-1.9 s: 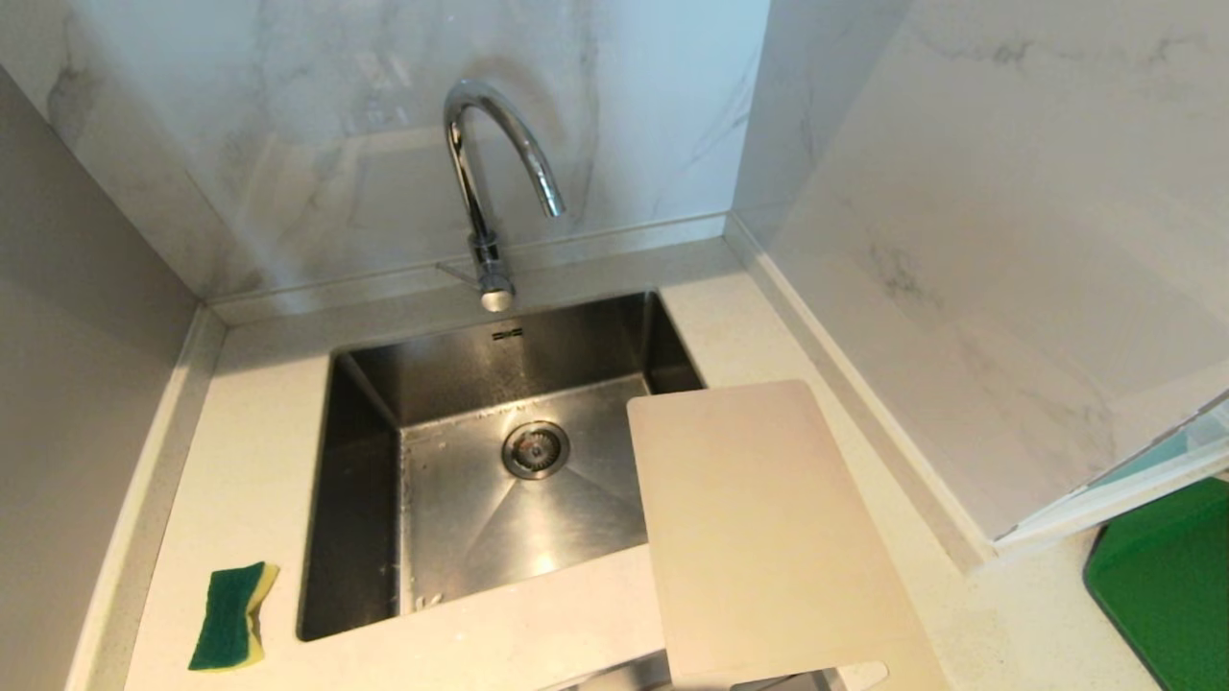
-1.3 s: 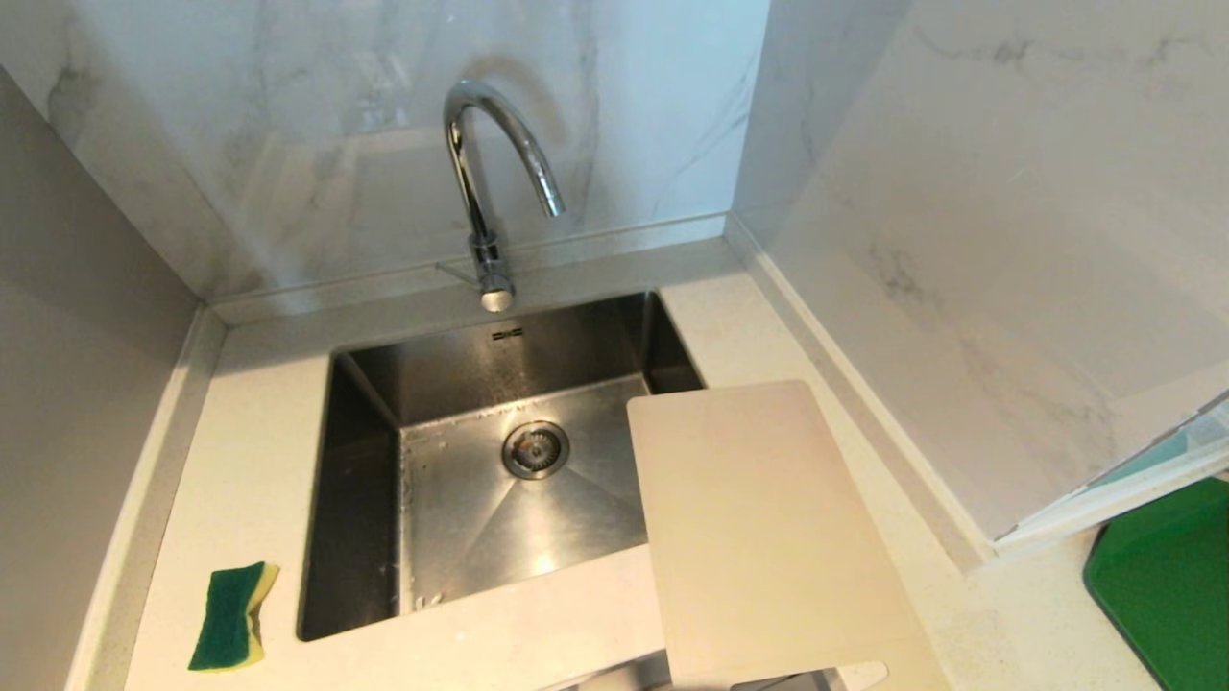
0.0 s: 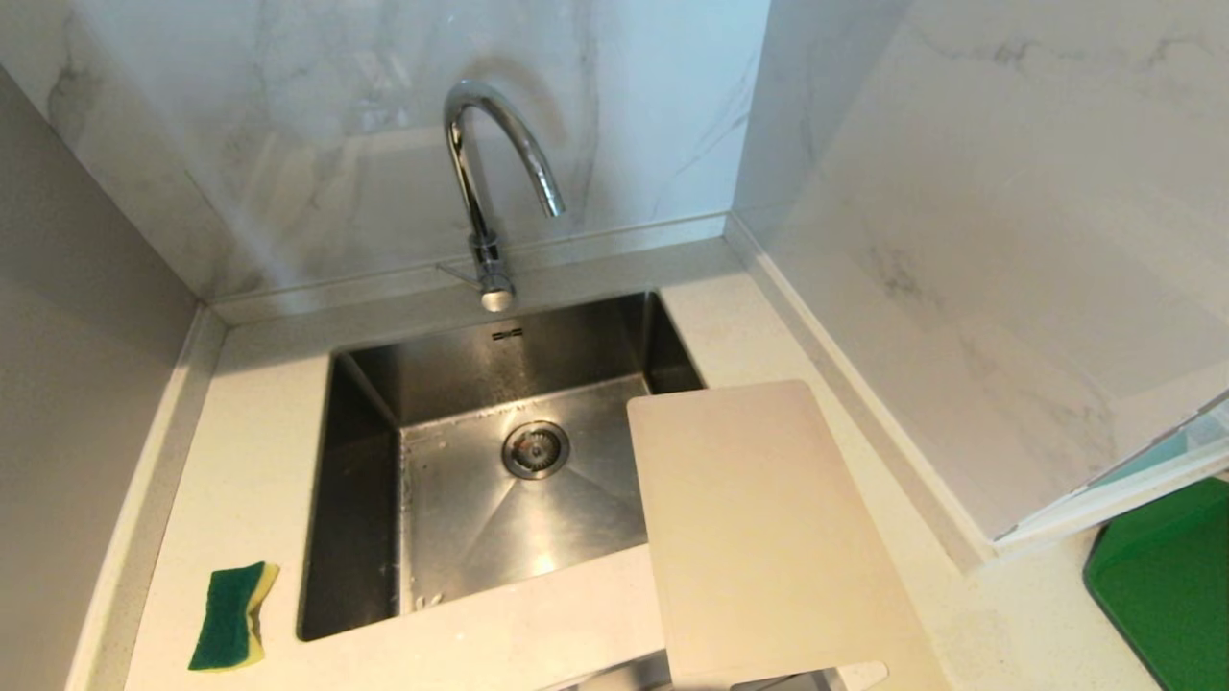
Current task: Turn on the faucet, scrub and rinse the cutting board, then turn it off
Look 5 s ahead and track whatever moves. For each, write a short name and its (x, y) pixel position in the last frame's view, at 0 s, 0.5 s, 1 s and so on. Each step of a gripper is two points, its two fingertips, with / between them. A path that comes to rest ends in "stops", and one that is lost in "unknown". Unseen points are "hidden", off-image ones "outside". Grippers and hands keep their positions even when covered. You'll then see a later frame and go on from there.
robot's left gripper: outside outside outside (133, 332)/(134, 332) (309, 354)/(310, 355) (404, 315)/(406, 315) (448, 288)/(450, 287) (468, 277)/(469, 275) (445, 285)/(446, 284) (421, 265)/(422, 264) (418, 284)/(419, 283)

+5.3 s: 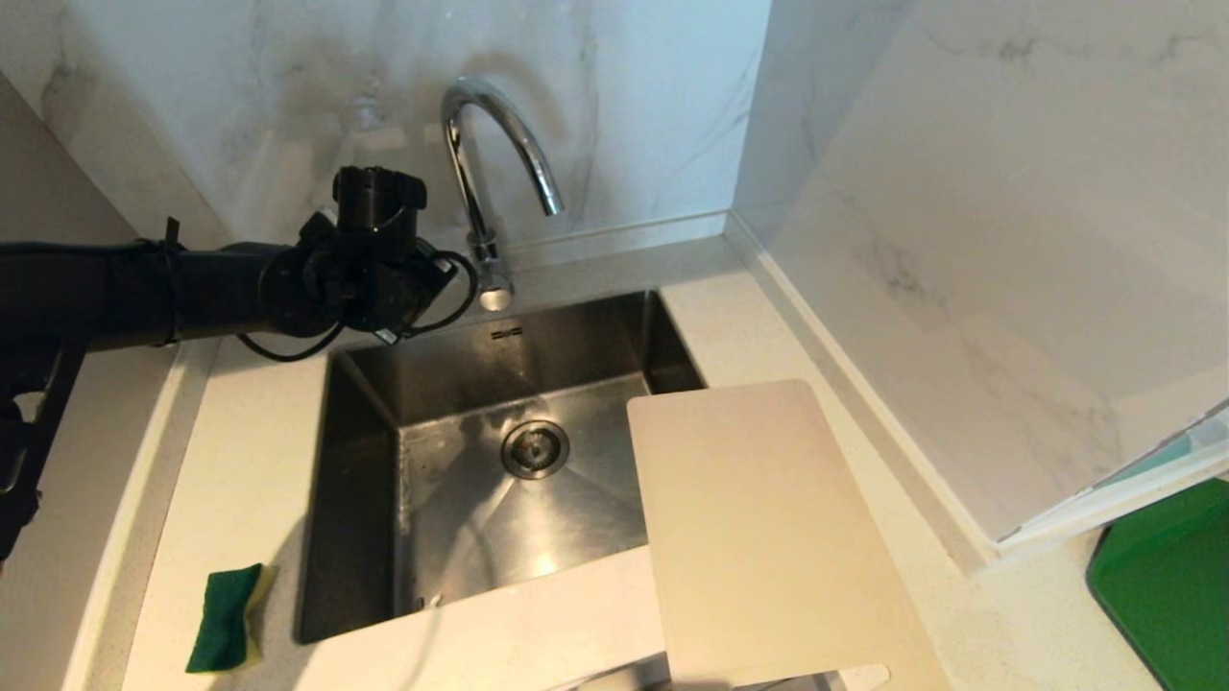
robot's left gripper: (422, 291)/(423, 289) (433, 297)/(434, 296) (447, 293)/(448, 292) (445, 292)/(446, 291) (445, 290)/(446, 288) (445, 292)/(450, 286) (430, 295)/(463, 253) (403, 311)/(448, 258) (406, 311)/(452, 252) (419, 320)/(463, 261) (414, 324)/(458, 265)

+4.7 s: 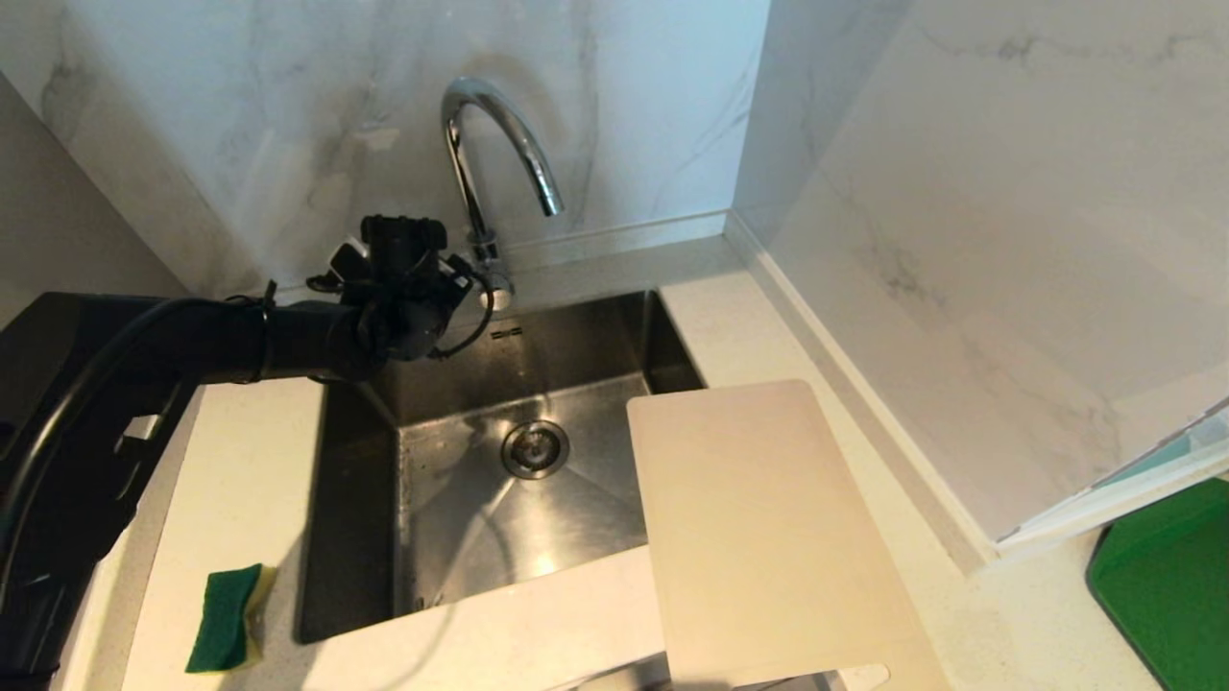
robot's left gripper: (417, 323)/(461, 264) (419, 325)/(462, 267) (416, 333)/(460, 276) (426, 287)/(466, 226) (435, 295)/(475, 236) (427, 309)/(466, 252) (428, 335)/(468, 279) (429, 348)/(471, 292) (426, 328)/(467, 268) (426, 313)/(464, 252) (423, 323)/(460, 265)

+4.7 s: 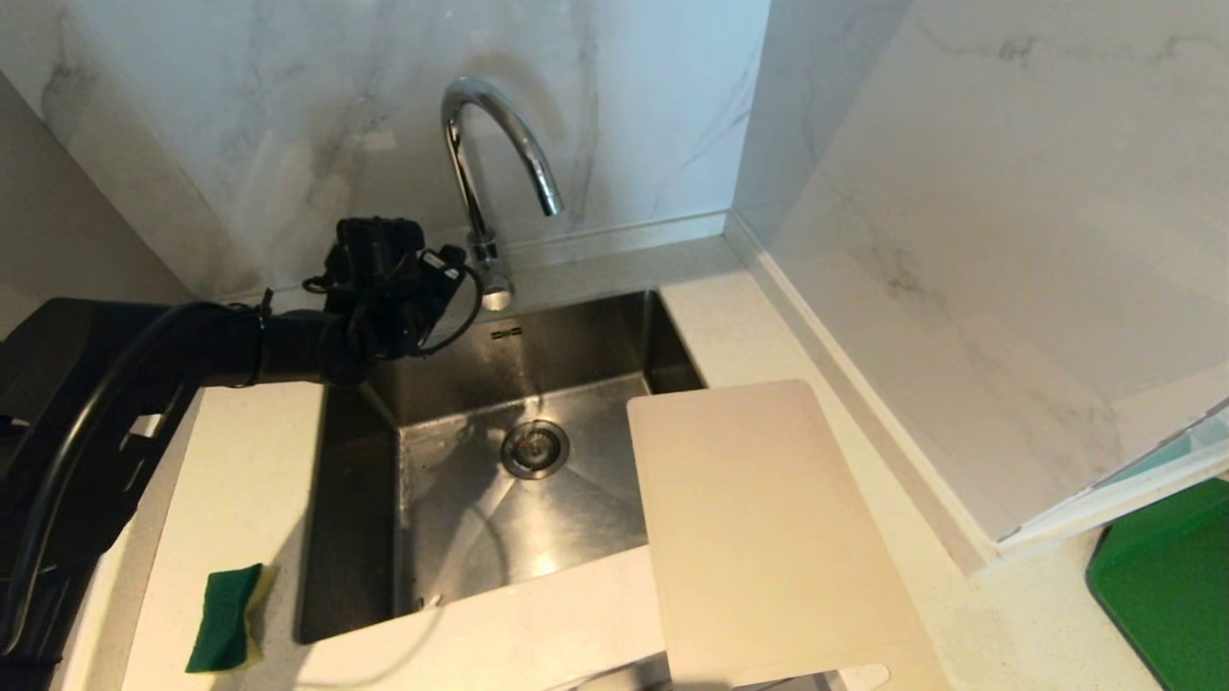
robot's left gripper: (425, 313)/(462, 253) (424, 330)/(461, 273) (423, 351)/(464, 295) (421, 359)/(465, 302) (417, 336)/(460, 275) (394, 287)/(441, 218) (310, 306)/(384, 262) (267, 384)/(304, 369) (212, 502)/(214, 501) (127, 602)/(129, 602) (96, 674)/(98, 673)

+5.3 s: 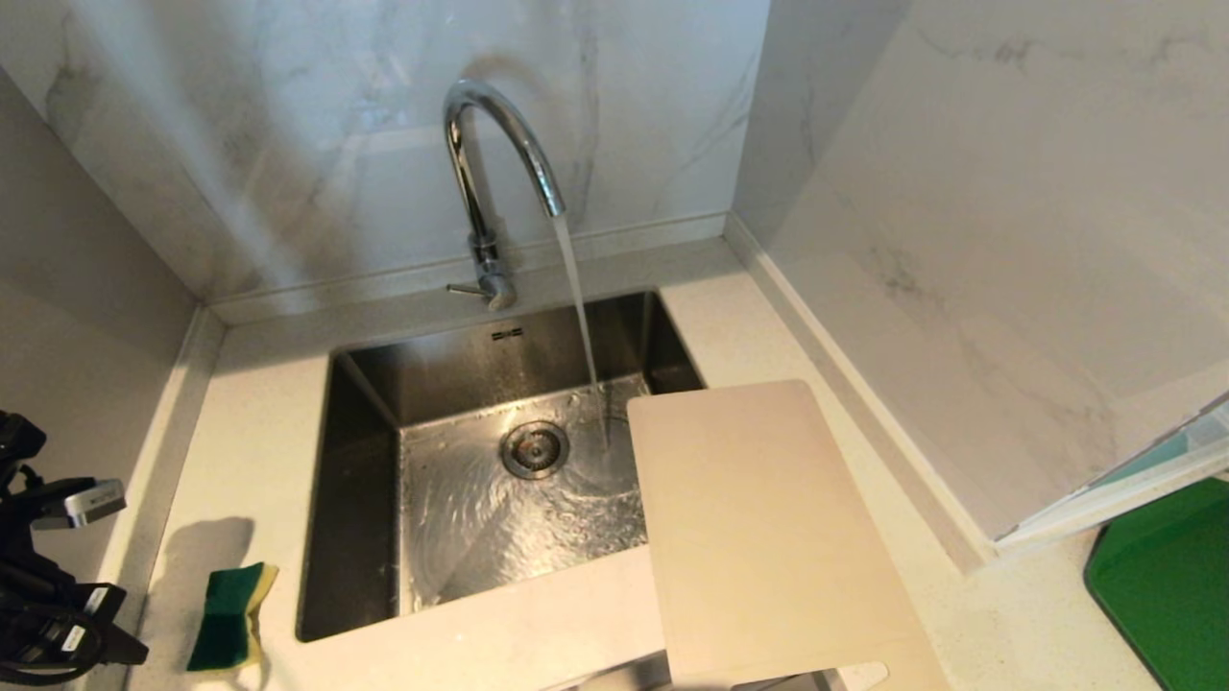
green and yellow sponge: (232, 616) (232, 616) (232, 616) (232, 616) (232, 616) (232, 616) (232, 616) (229, 619) (233, 618) (222, 582) (150, 526)
robot's left gripper: (106, 666)/(133, 663) (128, 652)/(203, 644) (157, 632)/(245, 623) (178, 619)/(270, 607) (187, 615)/(279, 604) (190, 610)/(282, 598) (190, 612)/(283, 601) (213, 619)/(258, 614) (244, 612)/(246, 611) (231, 574)/(233, 573) (166, 511)/(168, 511)

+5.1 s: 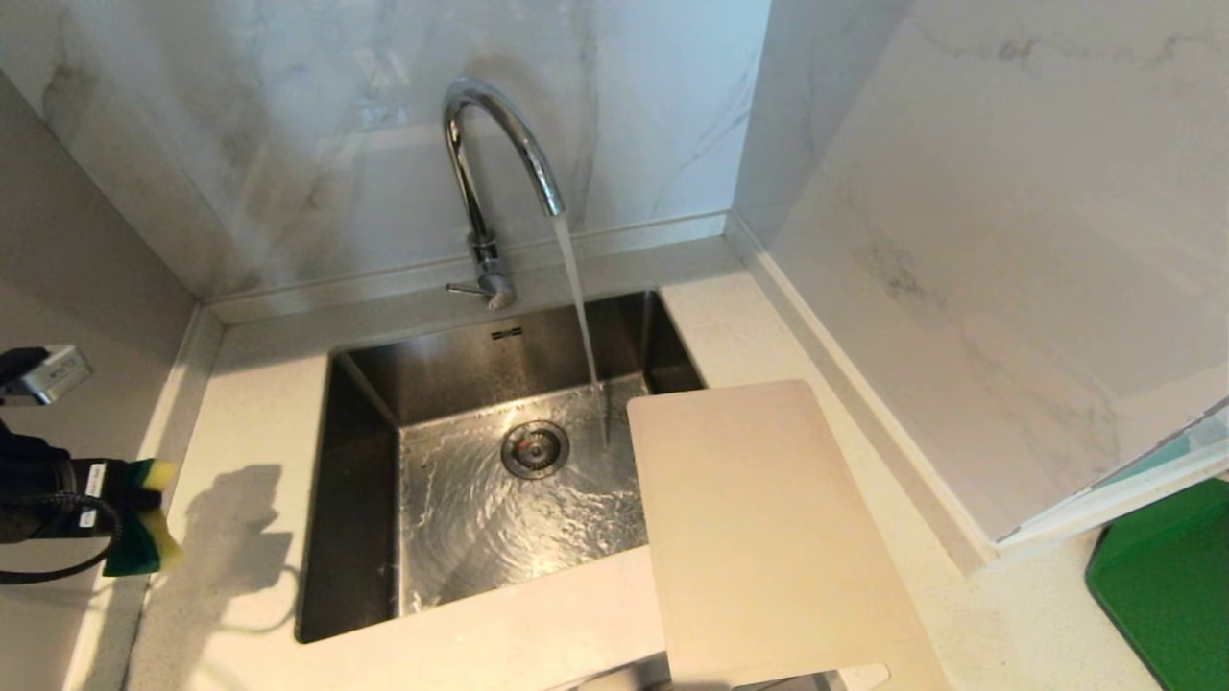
green and yellow sponge: (140, 518) (78, 567) (25, 628) (3, 672) hidden hidden hidden hidden hidden hidden hidden
robot's left gripper: (149, 507)/(152, 507) (78, 533)/(80, 533) (29, 611)/(32, 611) outside outside outside outside outside stops

